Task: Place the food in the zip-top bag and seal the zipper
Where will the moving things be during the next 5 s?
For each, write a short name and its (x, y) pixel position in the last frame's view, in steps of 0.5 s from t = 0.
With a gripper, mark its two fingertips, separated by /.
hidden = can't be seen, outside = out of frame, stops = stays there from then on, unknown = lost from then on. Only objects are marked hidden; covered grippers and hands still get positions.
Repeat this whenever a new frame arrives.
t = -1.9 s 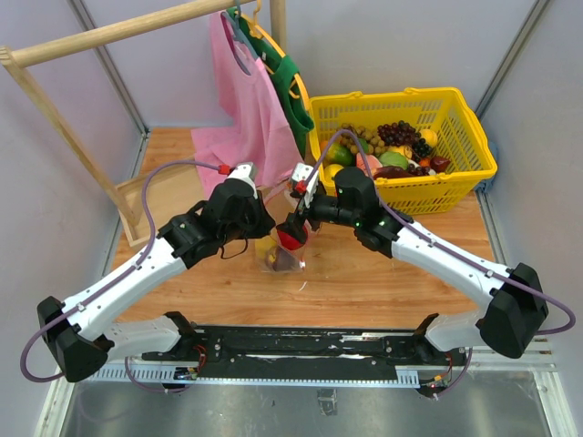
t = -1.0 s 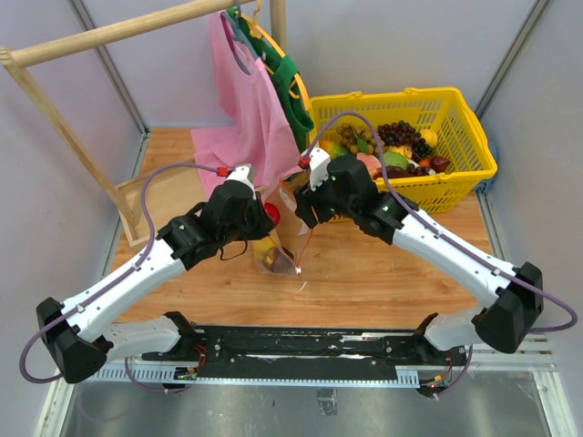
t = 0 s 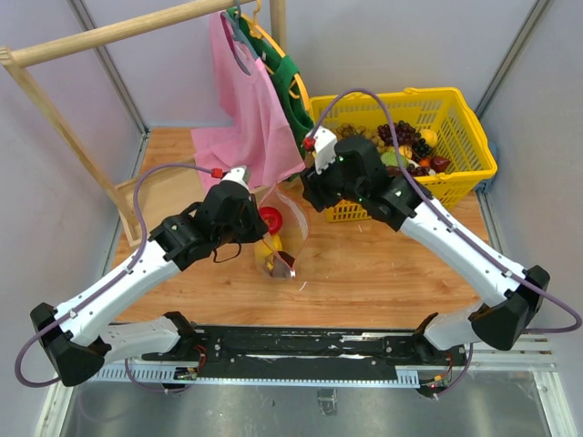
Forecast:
round yellow fruit: hidden (335, 174) (335, 174) (339, 173) (340, 172) (345, 169) (355, 165) (306, 185) (286, 210) (284, 221) (282, 232)
robot's right gripper: (305, 194)/(318, 183) (341, 157)/(360, 148) (333, 167)/(353, 160) (326, 184)/(347, 175) (327, 187)/(347, 179) (336, 175)/(358, 164) (343, 172)/(367, 160) (296, 205)/(312, 181) (280, 228)/(293, 200) (280, 230)/(293, 200) (295, 212)/(314, 183)

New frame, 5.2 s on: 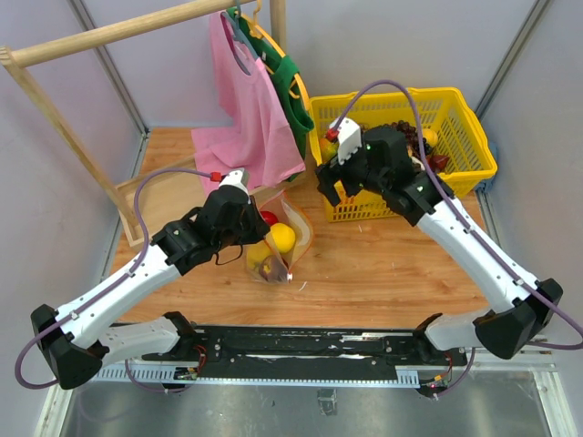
robot's right gripper: (318, 188)/(343, 166) (341, 170)/(366, 158) (338, 177)/(359, 168) (346, 182)/(368, 174) (343, 195)/(363, 186) (338, 213)/(356, 203) (347, 211)/(357, 205) (348, 193)/(359, 188) (351, 184)/(365, 177) (338, 205)/(358, 196) (333, 210)/(353, 201)

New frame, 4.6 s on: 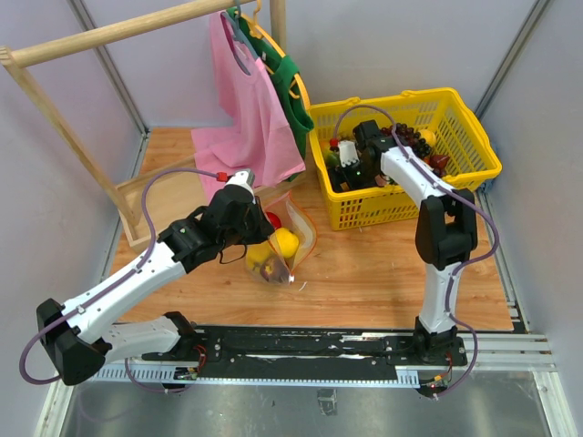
clear zip-top bag: (281, 239) (281, 239) (281, 239) (281, 239) (282, 240) (282, 240) (282, 241) (282, 241) (283, 243) (285, 241) (297, 233)
red apple: (268, 225) (268, 225) (268, 225) (268, 225) (268, 225) (269, 225) (268, 225) (268, 226) (269, 225) (274, 224) (294, 216)
round yellow fruit: (285, 242) (285, 242) (285, 242) (285, 242) (285, 242) (285, 242) (284, 243) (283, 243) (284, 244) (288, 243) (307, 226)
orange: (346, 190) (346, 190) hidden (359, 175) (350, 178) (328, 193) (304, 229) (290, 254) (290, 257) (292, 259) (295, 248)
tan longan bunch: (355, 147) (355, 147) (357, 148) (358, 150) (359, 152) (359, 155) stops
robot's right gripper: (335, 208)/(355, 199) (332, 210)/(353, 201) (334, 214)/(352, 206) (344, 188)/(359, 180) (354, 169)/(371, 162) (315, 187)/(333, 175) (277, 221)/(292, 207) (276, 220)/(297, 202) (310, 230)/(328, 218) (317, 233)/(318, 233) (307, 213)/(308, 213)

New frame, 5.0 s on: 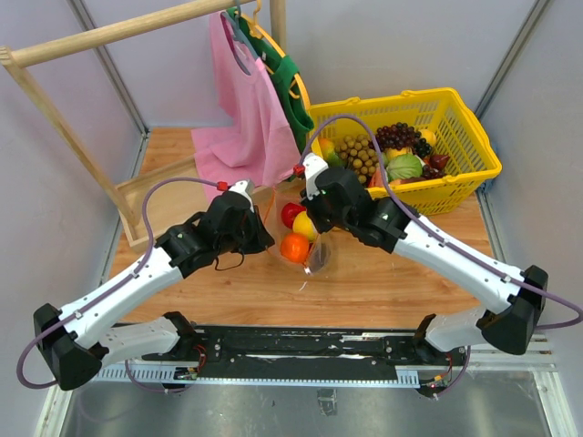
clear zip-top bag: (297, 233) (291, 236) (288, 238) (288, 240) (288, 242) stops
red apple: (294, 216) (282, 221) (274, 223) stops
round yellow fruit: (307, 226) (300, 232) (294, 234) (294, 237) (294, 242) stops
orange: (295, 248) (282, 248) (272, 245) (270, 243) stops
tan longan bunch: (358, 159) (358, 159) (358, 159) (358, 159) (358, 159) hidden hidden hidden (355, 150) (355, 145) (358, 144)
robot's left gripper: (273, 240)/(273, 240) (267, 236)/(267, 236) (260, 232)/(260, 232) (264, 227)/(264, 227) stops
robot's right gripper: (309, 213)/(309, 213) (320, 209)/(321, 209) (321, 210)/(324, 208) (320, 208)/(340, 193) (367, 161)/(399, 151) (357, 175)/(384, 164) (344, 188)/(367, 179) (335, 192)/(356, 185) (327, 184)/(352, 180) (326, 176)/(349, 175) (332, 174)/(343, 173)

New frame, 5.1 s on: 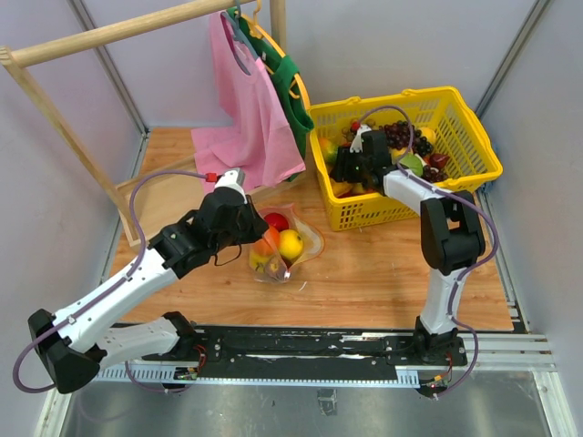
yellow bell pepper: (343, 187) (344, 189) (344, 188) (344, 186) (344, 183) (344, 180) (350, 178) (360, 165) (367, 153) (362, 153) (309, 204)
tan longan bunch: (359, 144) (361, 147) (360, 147) (358, 148) (357, 146) (357, 144) (359, 146) hidden (366, 164) stops
green-orange mango: (332, 154) (331, 159) (330, 159) (330, 158) (330, 156) (331, 152) (332, 161) (337, 168) (348, 187) stops
robot's right gripper: (332, 174)/(343, 174) (331, 178)/(350, 178) (325, 180)/(349, 180) (328, 193)/(353, 191) (324, 190)/(348, 189) (325, 185)/(346, 185) (331, 181)/(353, 182) (341, 173)/(365, 172) (358, 157)/(385, 151) (356, 158)/(387, 146) (303, 226)/(319, 194)

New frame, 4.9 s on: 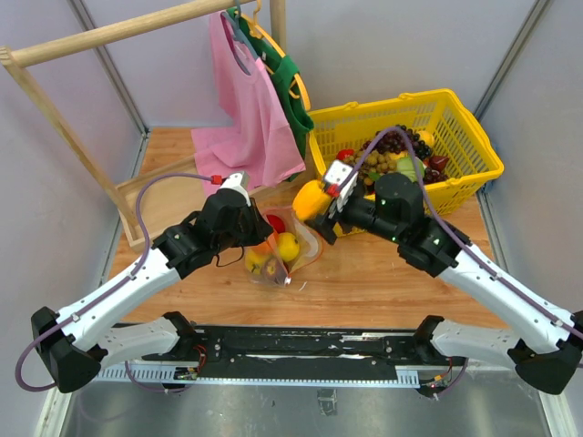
yellow bell pepper: (311, 200) (296, 231) (292, 247) (295, 250) (298, 253) (298, 254) (298, 249) (294, 243) stops
tan longan bunch: (369, 166) (367, 168) (366, 168) (364, 172) stops
robot's right gripper: (307, 218)/(326, 187) (294, 253)/(299, 218) (295, 260)/(295, 226) (294, 253)/(298, 216) (312, 241)/(331, 214) (319, 249)/(330, 240) (309, 222)/(309, 221) (315, 216)/(315, 215) (309, 225)/(316, 218) (343, 180)/(362, 169) (392, 159)/(422, 154)

